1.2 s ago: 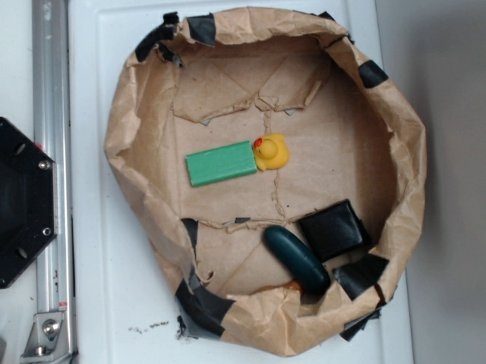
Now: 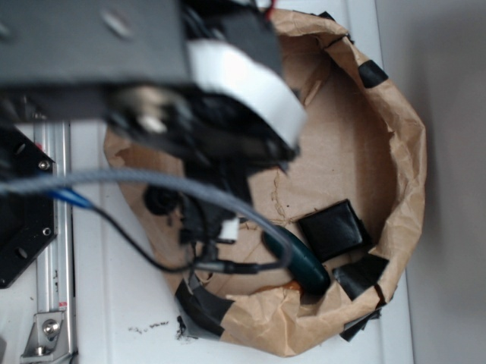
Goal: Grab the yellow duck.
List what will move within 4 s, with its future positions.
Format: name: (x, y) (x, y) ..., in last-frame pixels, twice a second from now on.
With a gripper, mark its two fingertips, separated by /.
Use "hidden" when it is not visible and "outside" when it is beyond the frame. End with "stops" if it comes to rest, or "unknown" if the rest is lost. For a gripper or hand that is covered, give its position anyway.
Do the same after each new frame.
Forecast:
black robot gripper: (211, 216)/(220, 102) (235, 216)/(249, 107) (250, 218)/(267, 114) (253, 221)/(272, 123) (262, 214)/(280, 122) (262, 195)/(277, 109) (264, 183)/(276, 116) (267, 173)/(275, 129) (272, 169)/(278, 135)

